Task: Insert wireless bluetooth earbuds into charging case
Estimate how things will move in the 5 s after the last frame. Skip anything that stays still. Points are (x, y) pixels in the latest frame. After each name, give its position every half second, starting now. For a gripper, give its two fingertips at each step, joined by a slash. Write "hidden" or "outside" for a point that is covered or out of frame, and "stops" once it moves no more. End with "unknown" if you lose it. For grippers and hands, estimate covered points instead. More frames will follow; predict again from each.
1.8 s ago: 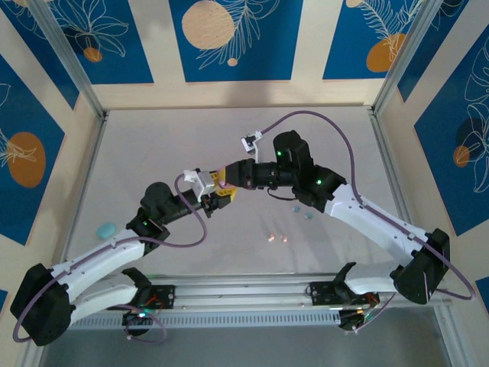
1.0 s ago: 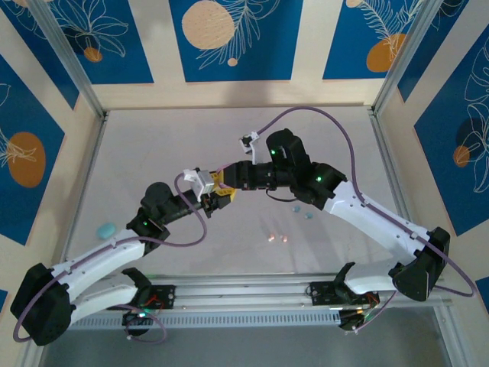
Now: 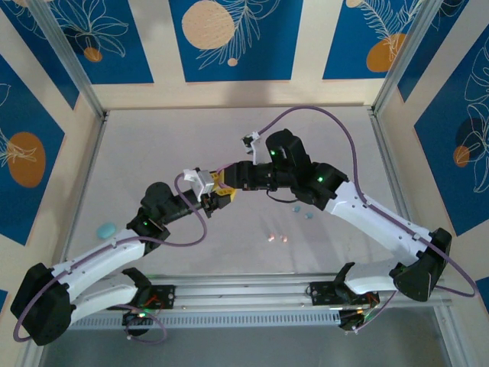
robot's right gripper: (226, 167)/(232, 168) (227, 167)/(234, 168) (229, 167)/(234, 167) (225, 169)/(229, 169) (229, 170)/(234, 170) (230, 168)/(236, 168) (230, 162)/(237, 162) (228, 163)/(234, 163) (244, 154)/(254, 154) (235, 155)/(247, 157) (243, 170)/(252, 173)

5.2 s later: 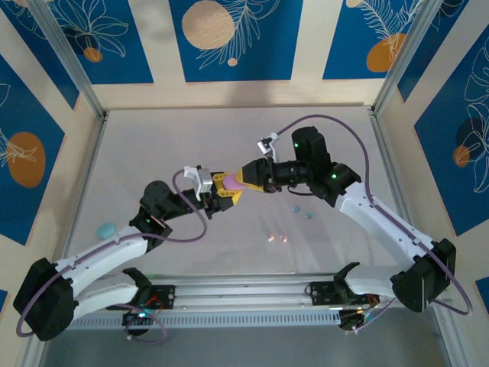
purple charging case: (234, 182) (234, 184) (239, 182) (251, 179) (257, 177) stops
robot's left gripper: (237, 180)/(241, 189) (237, 178)/(241, 189) (234, 176)/(242, 193) (212, 167)/(228, 183) (195, 174)/(215, 182) (177, 180)/(199, 182) (162, 188)/(186, 191) (151, 202)/(174, 201) (150, 211)/(169, 210) (152, 216)/(167, 215) (159, 217)/(169, 216)
robot's right gripper: (237, 171)/(245, 175) (232, 171)/(235, 175) (236, 172)/(239, 176) (262, 164)/(265, 168) (256, 168)/(259, 171) (259, 169)/(265, 173) (268, 168)/(279, 173) (271, 160)/(282, 164) (275, 175)/(287, 180) (277, 179)/(288, 184) (279, 180)/(290, 184)

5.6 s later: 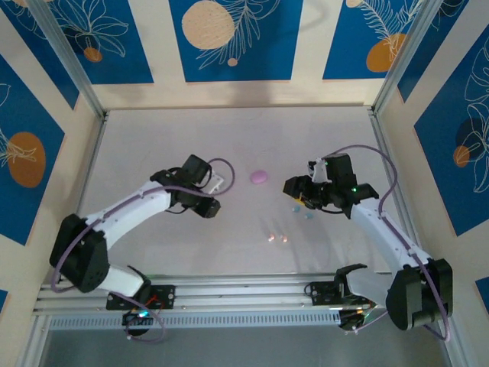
pink charging case: hidden hidden (238, 206) (240, 206) (240, 206) (242, 199) (244, 186) (241, 186) (241, 186) (241, 189) (240, 191)
robot's left gripper: (207, 204)/(214, 209) (236, 203)/(239, 213) (241, 202)/(243, 212) (242, 202)/(244, 212) (241, 201)/(244, 212) (237, 194)/(243, 215) (235, 180)/(244, 202) (239, 182)/(243, 194) (239, 184)/(242, 193) (237, 189)/(240, 198) (236, 189)/(239, 198)
robot's right gripper: (288, 187)/(298, 193) (273, 181)/(280, 186) (243, 190)/(251, 193) (239, 196)/(248, 198) (240, 199)/(245, 200) (246, 190)/(250, 191) (248, 174)/(249, 177) (244, 175)/(245, 178) (245, 172)/(250, 176) (245, 183)/(251, 185) (242, 183)/(248, 185)

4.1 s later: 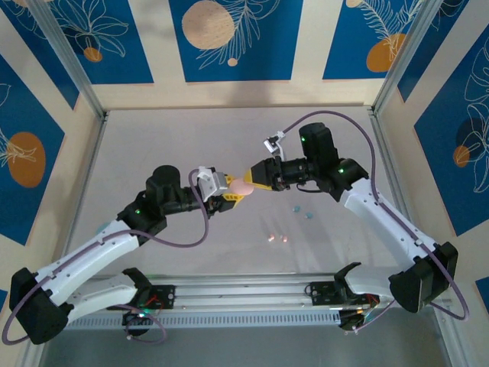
robot's left gripper: (238, 185)/(241, 194) (237, 190)/(240, 199) (236, 189)/(239, 198) (233, 182)/(239, 200) (234, 172)/(242, 190) (236, 175)/(240, 186) (236, 175)/(241, 186) (237, 176)/(241, 186) (239, 180)/(243, 190) (245, 179)/(248, 188) (246, 181)/(249, 189)
robot's right gripper: (246, 172)/(252, 175) (244, 183)/(250, 185) (241, 183)/(246, 185) (242, 181)/(244, 184) (239, 166)/(239, 169) (238, 166)/(237, 170) (238, 166)/(238, 170) (239, 167)/(238, 170) (244, 161)/(250, 166) (256, 181)/(266, 175) (257, 181)/(269, 175)

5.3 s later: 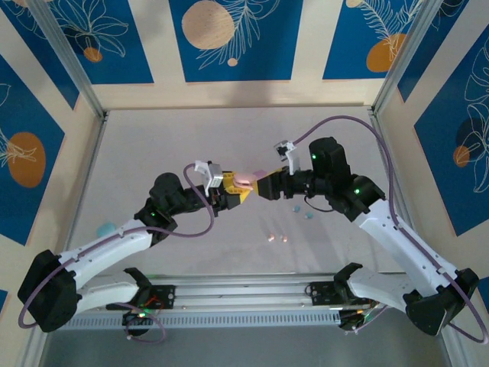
pink charging case: (245, 180) (248, 183) (249, 187) (250, 188) (250, 189) (251, 190) (250, 189) (250, 188) (250, 188) (250, 186) (249, 183)
robot's left gripper: (245, 181)/(249, 189) (249, 186)/(250, 195) (250, 189)/(251, 199) (251, 189)/(252, 201) (252, 189)/(253, 203) (253, 187)/(254, 203) (252, 183)/(255, 202) (253, 181)/(256, 203) (253, 181)/(256, 202) (255, 187)/(256, 198) (253, 185)/(255, 194)
robot's right gripper: (257, 176)/(269, 172) (254, 170)/(266, 164) (252, 175)/(254, 171) (253, 175)/(254, 172) (253, 175)/(254, 172) (253, 174)/(254, 171) (252, 174)/(253, 171) (254, 173)/(255, 170) (255, 171)/(256, 169) (255, 170)/(256, 167) (256, 170)/(262, 161)

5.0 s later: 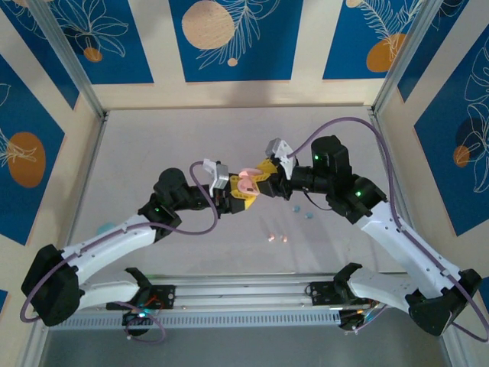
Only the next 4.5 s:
pink charging case: (249, 183) (241, 177) (236, 177) stops
pink earbud: (271, 238) (271, 238) (271, 238) (271, 238) (271, 238) (271, 238) (269, 239) (266, 237) (264, 235) (261, 233)
robot's left gripper: (253, 185)/(255, 194) (243, 178)/(247, 187) (238, 178)/(242, 187) stops
robot's right gripper: (256, 170)/(262, 161) (297, 158)/(306, 159) (280, 227)/(288, 229) (280, 225)/(287, 227) (276, 228)/(282, 229) (272, 228)/(279, 230) (271, 230)/(277, 231) (268, 231)/(274, 232) (266, 231)/(271, 232) (265, 225)/(269, 225)

